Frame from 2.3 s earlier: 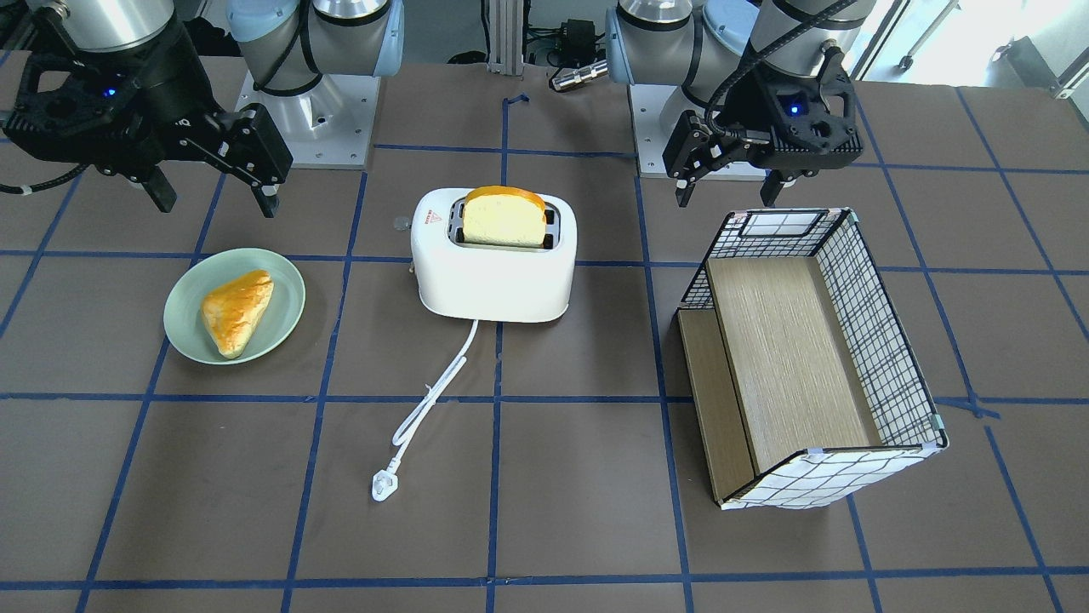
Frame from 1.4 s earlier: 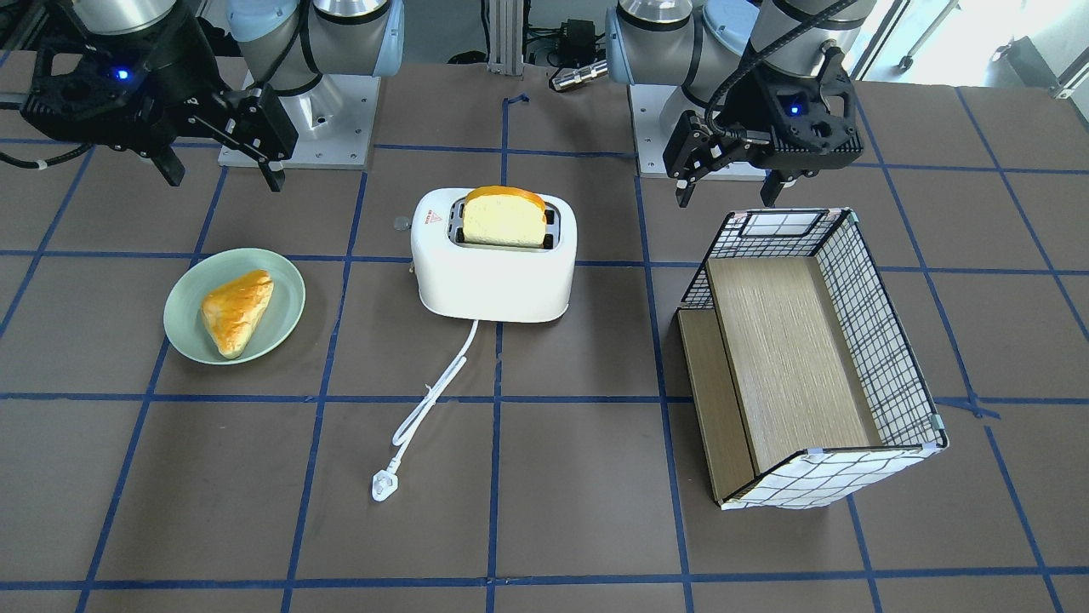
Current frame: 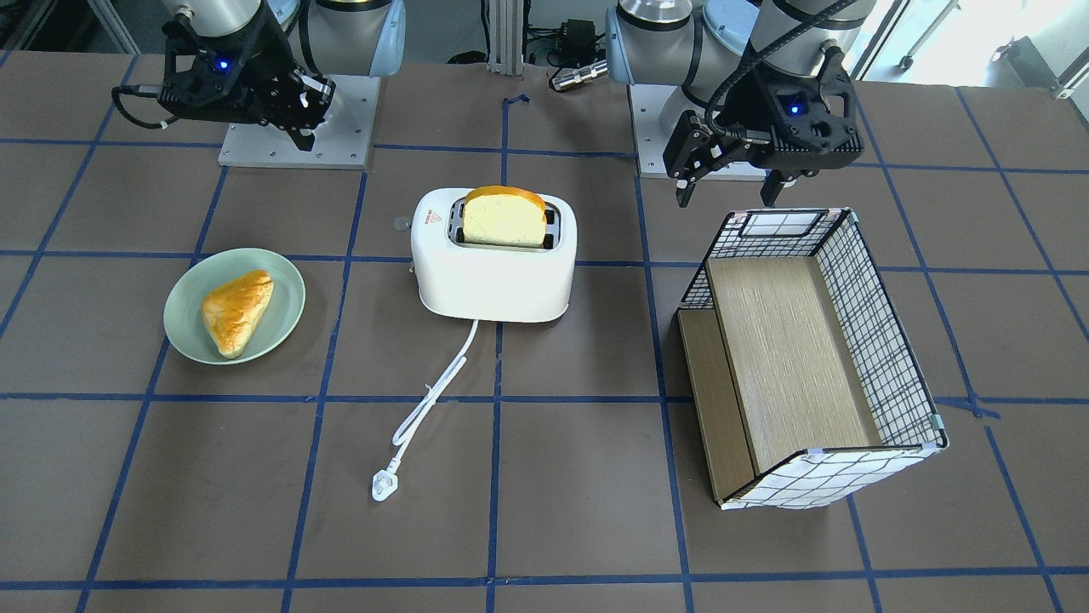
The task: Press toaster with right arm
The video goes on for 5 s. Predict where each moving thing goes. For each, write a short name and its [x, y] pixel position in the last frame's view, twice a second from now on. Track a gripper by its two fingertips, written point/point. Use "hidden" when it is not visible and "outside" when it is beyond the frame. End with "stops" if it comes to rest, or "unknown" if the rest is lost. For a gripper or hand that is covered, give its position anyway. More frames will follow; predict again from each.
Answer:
grey toaster lever: [402, 223] [402, 223] [402, 223] [402, 223] [402, 225] [403, 229] [403, 233] [405, 241] [406, 246] [405, 234] [403, 223]
robot's right gripper: [307, 143]/[307, 143] [336, 195]/[336, 195] [365, 212]/[364, 212] [388, 221]/[387, 221] [398, 221]/[398, 221] [401, 223]/[400, 223] [402, 229]/[402, 229] [402, 239]/[402, 239] [404, 247]/[404, 247] [402, 250]/[402, 250] [354, 259]/[354, 259]

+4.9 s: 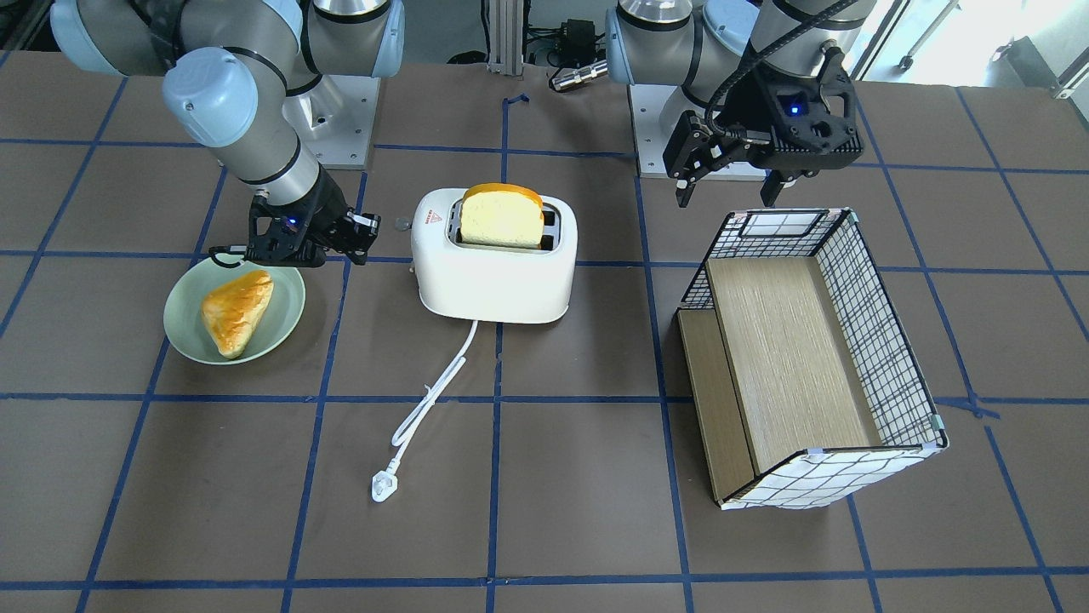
robot's right gripper: [364, 258]/[364, 258] [316, 252]/[316, 251] [301, 246]/[271, 246] [303, 236]/[224, 235] [296, 207]/[209, 208] [284, 195]/[192, 197] [272, 203]/[175, 204] [269, 212]/[172, 212] [257, 221]/[162, 222] [261, 219]/[165, 218] [266, 223]/[170, 224]

